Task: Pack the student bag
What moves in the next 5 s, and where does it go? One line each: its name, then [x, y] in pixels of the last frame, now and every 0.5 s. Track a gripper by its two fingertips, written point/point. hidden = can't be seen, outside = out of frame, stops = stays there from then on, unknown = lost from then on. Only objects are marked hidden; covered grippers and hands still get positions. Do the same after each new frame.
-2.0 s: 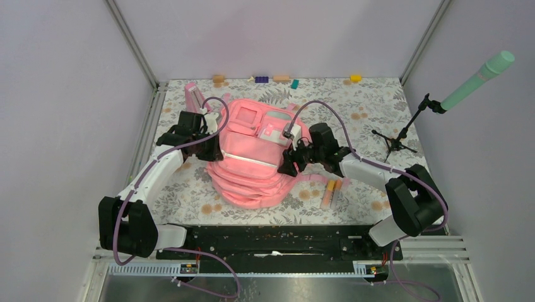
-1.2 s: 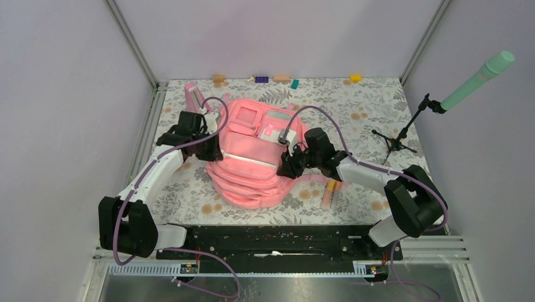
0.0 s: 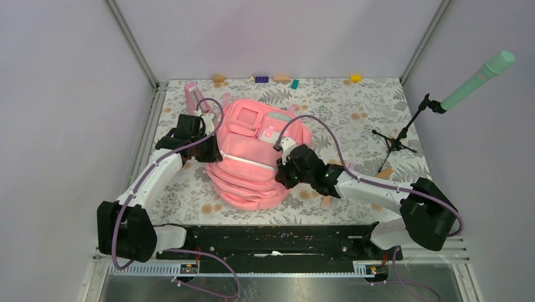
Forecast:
pink backpack: [255, 154] [255, 155] [255, 157] [254, 158] [254, 159] [254, 159] [254, 159] [254, 159] [255, 158] [261, 155] [270, 155]
robot's left gripper: [220, 158]/[220, 158] [218, 159]/[219, 159] [217, 158]/[217, 158] [216, 158]/[217, 158] [216, 158]/[217, 158] [216, 158]/[217, 158] [216, 158]/[217, 158] [217, 158]/[218, 158] [217, 157]/[218, 157] [228, 156]/[228, 156] [240, 161]/[240, 160]
robot's right gripper: [277, 178]/[277, 178] [273, 183]/[273, 183] [266, 190]/[266, 190] [258, 195]/[265, 191] [261, 199]/[270, 194] [267, 200]/[272, 196] [268, 197]/[268, 197] [261, 198]/[261, 198] [256, 197]/[256, 197] [269, 187]/[269, 187] [272, 186]/[272, 186]

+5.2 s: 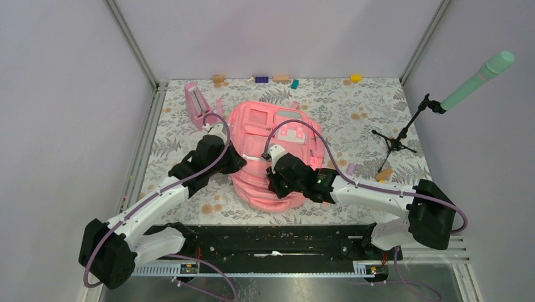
robot's left gripper: [245, 162]/[246, 162] [238, 156]/[252, 155] [239, 143]/[250, 143] [249, 146]/[249, 146] [249, 146]/[249, 146] [248, 146]/[248, 146] [247, 143]/[247, 143] [241, 141]/[251, 139] [240, 136]/[257, 144] [260, 162]/[269, 185] [256, 157]/[265, 176]
robot's right gripper: [270, 187]/[270, 187] [267, 187]/[267, 187] [267, 188]/[267, 188] [268, 189]/[268, 189] [259, 189]/[259, 189] [247, 183]/[247, 183] [242, 176]/[242, 176] [237, 173]/[245, 166] [279, 168]/[298, 158] [315, 164]/[337, 161] [316, 171]/[337, 169]

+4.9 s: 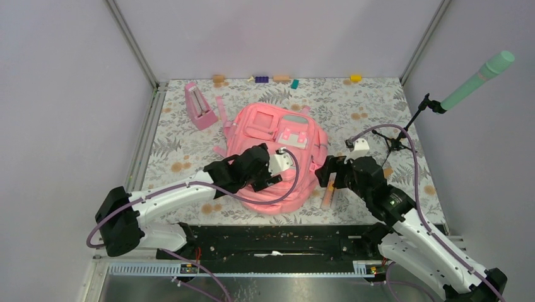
robot's left gripper: [255, 157]/[265, 176] [255, 155]/[265, 175] [255, 154]/[266, 176] [257, 152]/[269, 173] [257, 146]/[268, 163] [267, 157]/[267, 157] [266, 155]/[266, 155] stops
robot's right gripper: [316, 171]/[337, 168] [315, 173]/[335, 171] [314, 174]/[334, 172] [312, 176]/[331, 173] [313, 175]/[332, 173] [322, 184]/[339, 185] [340, 189]/[356, 193] [339, 174]/[351, 178] [344, 178]/[353, 181] stops

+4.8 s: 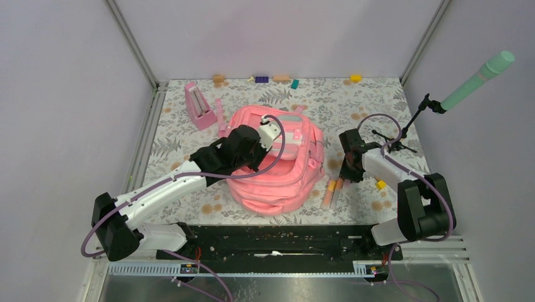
lilac highlighter: hidden [369, 180] [369, 180] [369, 180] [360, 176] [358, 175] [331, 175] [289, 192] [269, 182] [271, 173] hidden
robot's right gripper: [345, 179]/[351, 181] [345, 178]/[345, 178] [357, 175]/[376, 183] [355, 176]/[372, 181] [351, 178]/[361, 181] [353, 179]/[358, 181] [333, 179]/[338, 180] [286, 200]/[290, 200] [264, 184]/[268, 186] [270, 167]/[273, 170] [274, 157]/[276, 161]

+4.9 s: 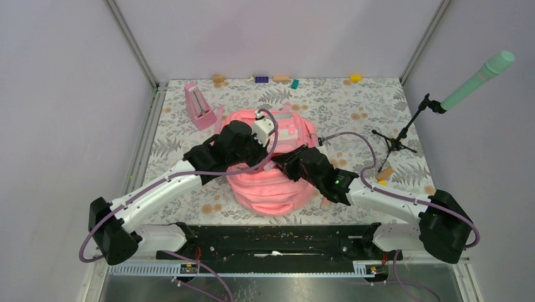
grey highlighter with orange cap: [336, 193] hidden hidden [336, 193] [336, 193] hidden hidden hidden [332, 183] [311, 181] [295, 174]
robot's right gripper: [274, 158]/[276, 161] [274, 152]/[279, 159] [275, 152]/[282, 158] [307, 163]/[318, 168] [334, 191]/[345, 196] [333, 198]/[344, 203] [331, 197]/[340, 200] [333, 197]/[338, 199] [334, 193]/[339, 195] [313, 189]/[318, 190] [297, 184]/[301, 185]

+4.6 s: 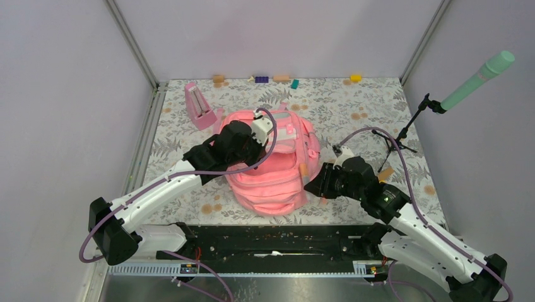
pink backpack: [269, 162] [269, 161] [268, 161] [263, 158] [260, 156] stops
grey highlighter with orange cap: [303, 180] [291, 172] [279, 163] hidden hidden hidden hidden hidden hidden hidden hidden
robot's right gripper: [305, 187]/[309, 187] [290, 177]/[294, 178] [278, 160]/[281, 163] [270, 154]/[274, 156] [262, 147]/[271, 152] [272, 149]/[281, 153] [310, 173]/[321, 176] [324, 197]/[337, 201] [320, 200]/[334, 204] [317, 197]/[329, 199] [314, 198]/[321, 198]

